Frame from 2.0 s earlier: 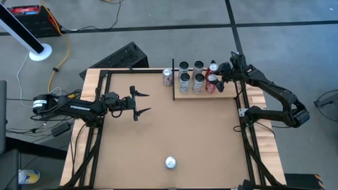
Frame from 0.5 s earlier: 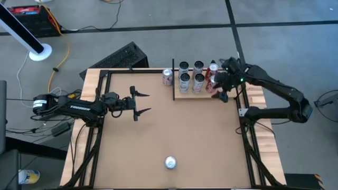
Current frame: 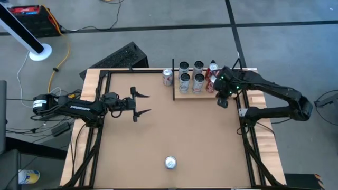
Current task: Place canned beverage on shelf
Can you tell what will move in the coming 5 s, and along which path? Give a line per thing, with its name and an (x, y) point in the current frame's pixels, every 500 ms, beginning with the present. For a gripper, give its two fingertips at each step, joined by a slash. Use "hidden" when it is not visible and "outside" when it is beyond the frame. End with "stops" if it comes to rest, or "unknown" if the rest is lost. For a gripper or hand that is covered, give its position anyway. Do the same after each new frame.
robot's right gripper: (216, 97)/(216, 96) (216, 89)/(216, 89) (218, 85)/(218, 85) (218, 89)/(218, 89) (210, 84)/(210, 83) (207, 76)/(207, 76) (208, 76)/(208, 76) (208, 78)/(208, 77) (208, 78)/(208, 78) (206, 78)/(206, 78) (193, 111)/(193, 110)

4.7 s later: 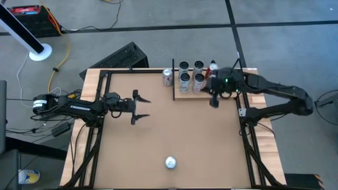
silver soda can: (171, 163) (171, 163) (171, 163) (171, 163) (171, 163) (171, 163) (171, 163) (171, 163) (180, 152) (195, 134) (211, 116)
robot's left gripper: (151, 102)/(151, 114) (151, 104)/(151, 114) (152, 111)/(150, 121) (152, 113)/(149, 122) stops
robot's right gripper: (201, 90)/(201, 90) (193, 129)/(193, 129) (180, 174)/(180, 173) (167, 172)/(164, 160) (173, 170)/(167, 154) (173, 170)/(168, 154) (172, 169)/(167, 154) (172, 168)/(168, 156) (173, 166)/(169, 156) (184, 156)/(181, 145) (209, 126)/(209, 116)

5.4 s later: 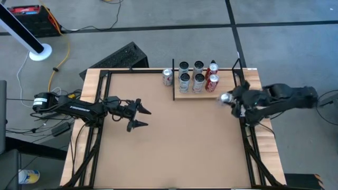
silver soda can: (224, 99) (228, 92) (228, 87) (228, 85) stops
robot's right gripper: (224, 102)/(227, 93) (226, 91)/(232, 84) (226, 85)/(232, 79) (225, 82)/(231, 77) (225, 84)/(230, 78) (224, 85)/(231, 77) (224, 80)/(232, 72) (227, 96)/(229, 90) (229, 92)/(229, 92) (229, 88)/(229, 88) (228, 85)/(229, 85)

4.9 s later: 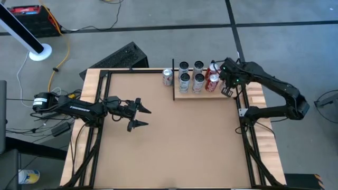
silver soda can: (226, 84) (226, 84) (226, 81) (226, 79) (226, 76) (226, 74) stops
robot's left gripper: (152, 113)/(149, 123) (151, 113)/(149, 123) (151, 113)/(149, 123) (151, 113)/(149, 124) (151, 113)/(149, 124) (151, 113)/(149, 124) (152, 112)/(149, 122) (153, 83)/(157, 92) (155, 75)/(161, 82) (156, 75)/(162, 83) (160, 67)/(166, 75)
robot's right gripper: (228, 84)/(228, 83) (229, 85)/(229, 85) (228, 82)/(228, 82) (233, 82)/(233, 82) (230, 78)/(230, 78) (229, 75)/(229, 75) (230, 77)/(230, 77) (221, 91)/(221, 91) (204, 118)/(204, 118) (199, 125)/(198, 124) (192, 128)/(192, 128)

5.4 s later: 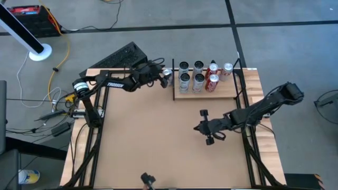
silver soda can: (167, 77) (167, 77) (167, 77) (167, 76) (167, 76) (167, 76) (167, 76) (167, 78) (163, 84) stops
robot's left gripper: (165, 66)/(172, 74) (165, 67)/(171, 74) (163, 68)/(169, 75) (165, 67)/(171, 75) (166, 66)/(171, 73) (166, 67)/(170, 72) (168, 70)/(170, 73) (168, 77)/(169, 78) (155, 104)/(155, 104) (160, 77)/(160, 77) (170, 71)/(170, 71)

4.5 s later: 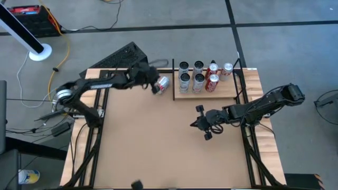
silver soda can: (161, 85) (163, 87) (162, 90) (150, 103) (124, 132) (107, 157) (105, 169) (104, 169) (106, 166) (119, 149) (129, 131)
robot's left gripper: (160, 77)/(160, 77) (170, 71)/(170, 71) (171, 78)/(171, 78) (163, 94)/(163, 94) (141, 106)/(141, 106) (126, 157)/(126, 157) (116, 178)/(116, 178) (97, 173)/(97, 173) (100, 168)/(100, 168) (128, 150)/(128, 150) (132, 106)/(132, 106)
robot's right gripper: (190, 125)/(190, 125) (191, 125)/(191, 125) (191, 125)/(191, 125) (191, 125)/(191, 125) (192, 129)/(192, 128) (191, 129)/(191, 129) (188, 125)/(188, 125) (187, 122)/(187, 122) (187, 121)/(187, 121) (187, 121)/(186, 121) (167, 126)/(167, 126)

